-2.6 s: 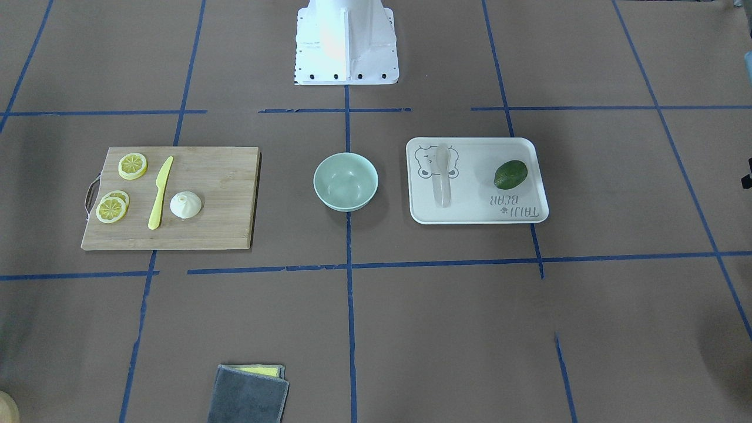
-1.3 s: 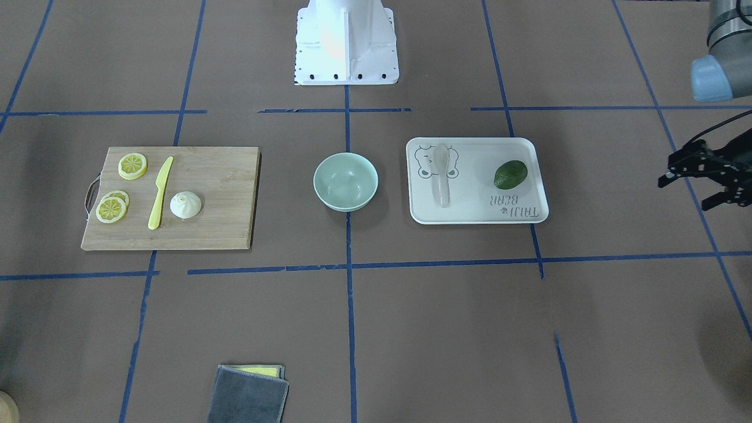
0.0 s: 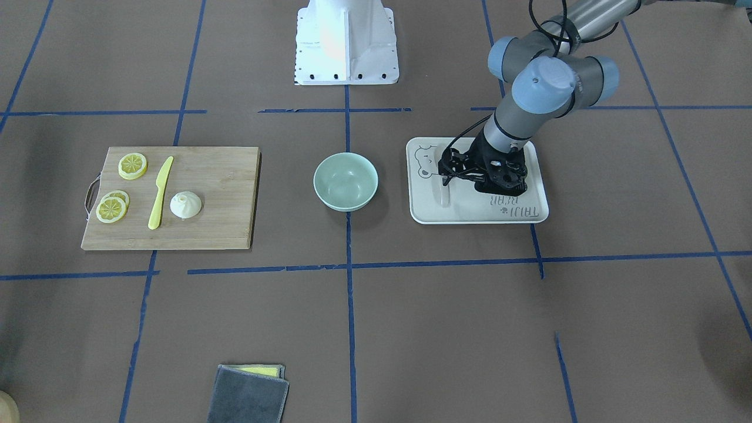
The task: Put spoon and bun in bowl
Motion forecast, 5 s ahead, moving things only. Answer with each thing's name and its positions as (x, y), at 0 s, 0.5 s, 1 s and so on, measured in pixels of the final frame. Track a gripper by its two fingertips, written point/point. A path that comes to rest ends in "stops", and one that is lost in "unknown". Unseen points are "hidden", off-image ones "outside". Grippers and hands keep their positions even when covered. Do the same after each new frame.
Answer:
white spoon: (441, 175) (441, 175) (422, 177) (399, 179) (377, 184) (356, 192) (345, 197) stops
white bun: (186, 204) (186, 204) (186, 204) (186, 204) (186, 204) (186, 204) (186, 204) (186, 204) (186, 204) (186, 204) (213, 199)
robot's left gripper: (462, 183)/(428, 179) (455, 185)/(426, 182) (442, 184)/(435, 184) (412, 185)/(405, 184) (369, 192)/(361, 191) (347, 194)/(339, 193) (361, 203)/(333, 198) (388, 216)/(353, 210) (392, 217)/(358, 211) (396, 217)/(363, 210) (396, 214)/(363, 205)
robot's right gripper: outside outside outside outside (57, 201)/(11, 214) (94, 199)/(51, 211) (160, 186)/(118, 194) (207, 194)/(165, 198) (204, 208)/(164, 211) (196, 210)/(168, 212) (199, 203)/(192, 204)

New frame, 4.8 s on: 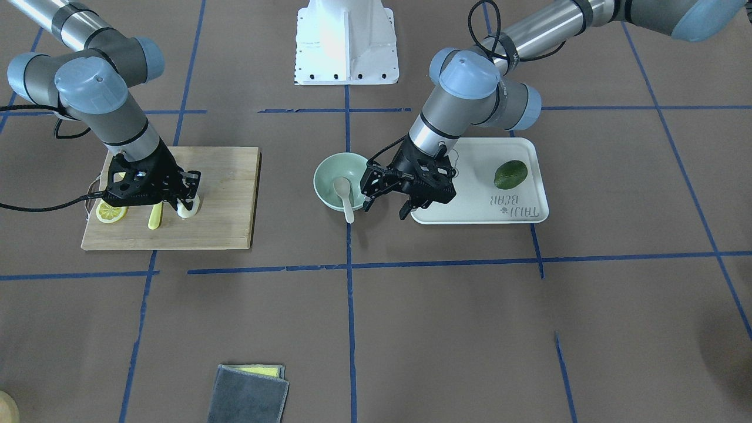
white bun: (186, 204) (245, 192) (304, 180) (340, 172) (336, 182) stops
robot's left gripper: (396, 217)/(363, 209) (417, 206)/(383, 196) (517, 197)/(484, 183) (540, 197)/(506, 182) (542, 200)/(508, 186) (593, 204)/(557, 189) (735, 209)/(682, 191) outside outside/(749, 155) outside/(748, 159) outside/(749, 158)
robot's right gripper: (191, 209)/(179, 209) (237, 196)/(229, 196) (318, 178)/(313, 178) (343, 173)/(339, 173) (354, 175)/(325, 173) (262, 188)/(217, 187) (72, 200)/(17, 204) outside outside outside outside

